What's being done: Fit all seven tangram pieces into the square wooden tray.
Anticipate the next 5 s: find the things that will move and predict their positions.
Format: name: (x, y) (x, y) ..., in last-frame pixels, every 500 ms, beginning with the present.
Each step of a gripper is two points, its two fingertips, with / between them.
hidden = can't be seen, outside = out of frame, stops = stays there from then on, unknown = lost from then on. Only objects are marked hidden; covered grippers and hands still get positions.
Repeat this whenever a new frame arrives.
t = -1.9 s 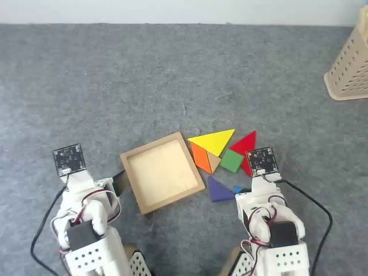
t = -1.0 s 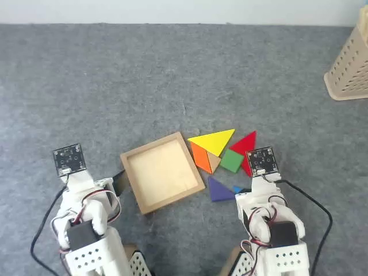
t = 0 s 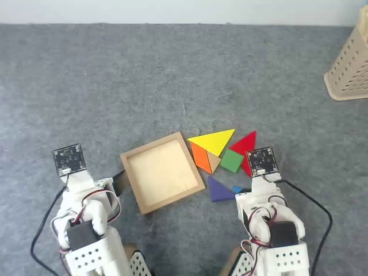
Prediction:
large red triangle: (246, 151) (246, 151) (246, 151) (246, 151) (246, 151) (250, 153) (253, 154) (256, 156) (256, 155) (258, 153) (259, 151)
green square: (232, 161) (232, 161) (232, 161) (232, 161) (233, 160) (237, 165) (241, 172) (245, 177) stops
right gripper: (252, 190)/(259, 189) (269, 168)/(275, 168) (269, 155)/(276, 155) (242, 143)/(250, 142) (237, 150)/(244, 148) (240, 153)/(248, 152) (245, 155)/(253, 154) (248, 155)/(257, 154) (247, 147)/(258, 147) (248, 146)/(261, 147) (246, 144)/(266, 147)

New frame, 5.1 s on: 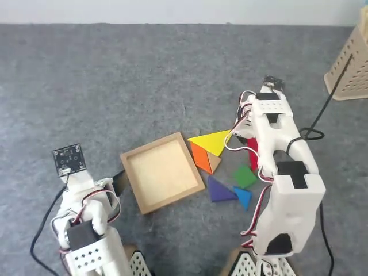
right gripper: (246, 143)/(267, 147) (250, 139)/(272, 147) (250, 138)/(273, 146) (251, 135)/(274, 145) (251, 139)/(273, 145) (246, 136)/(268, 135) (239, 136)/(262, 133) (242, 143)/(266, 141) stops

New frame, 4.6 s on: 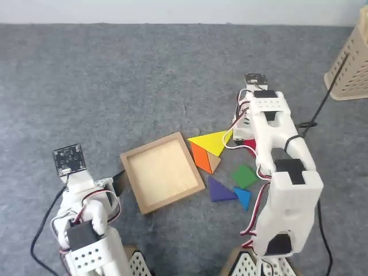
large red triangle: (260, 147) (259, 146) (258, 145) (256, 148) (254, 153) (253, 156) (256, 158) (259, 159) (260, 158) hidden hidden
green square: (244, 177) (244, 177) (244, 177) (244, 178) (244, 178) (244, 179) (244, 177) (243, 174) (241, 171) (237, 168) (236, 167)
right gripper: (243, 144)/(267, 144) (242, 142)/(266, 142) (242, 141)/(265, 140) (243, 141)/(266, 140) (245, 141)/(267, 140) (246, 146)/(267, 143) (244, 160)/(265, 150) (240, 168)/(262, 155) (242, 159)/(263, 148) (243, 150)/(264, 142) (240, 152)/(262, 144)

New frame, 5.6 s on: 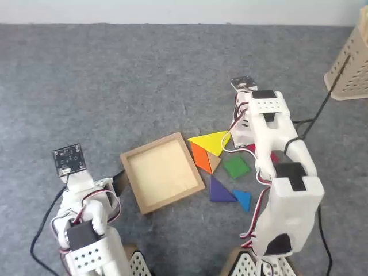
large red triangle: (263, 150) (262, 148) (261, 147) (258, 143) (253, 137) (251, 136) (250, 137) (250, 138) (259, 143) (242, 139) (202, 137)
right gripper: (247, 147)/(269, 141) (247, 143)/(269, 139) (247, 140)/(269, 137) (245, 136)/(268, 135) (241, 131)/(265, 132) (240, 130)/(263, 132) (241, 133)/(261, 135) (241, 137)/(259, 139) (254, 141)/(264, 142) (238, 135)/(246, 135) (198, 137)/(205, 134)

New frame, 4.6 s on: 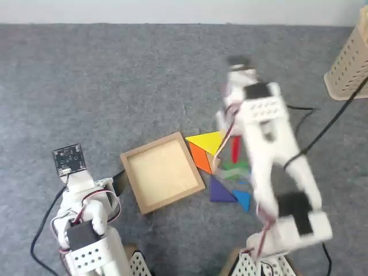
large red triangle: (237, 138) (193, 137) (175, 144) (171, 154) (169, 160) (167, 165) (166, 171) (163, 170) (160, 167) (158, 164) (158, 161)
right gripper: (233, 133)/(241, 133) (190, 138)/(196, 134) (173, 147)/(178, 141) (168, 157)/(174, 152) (169, 164)/(176, 157) (172, 171)/(180, 160) (175, 178)/(183, 164) (174, 175)/(183, 162) (172, 169)/(182, 157) (170, 164)/(181, 153) (177, 161)/(189, 151)

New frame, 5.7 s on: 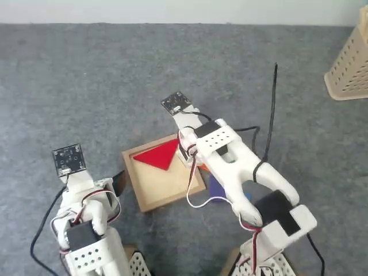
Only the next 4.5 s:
right gripper: (187, 158)/(200, 148) (189, 156)/(203, 146) (206, 149)/(222, 140) (218, 131)/(237, 130) (219, 126)/(239, 132) (217, 132)/(237, 140) (215, 133)/(235, 142) (214, 136)/(234, 145) (211, 140)/(230, 150) (210, 142)/(229, 151)

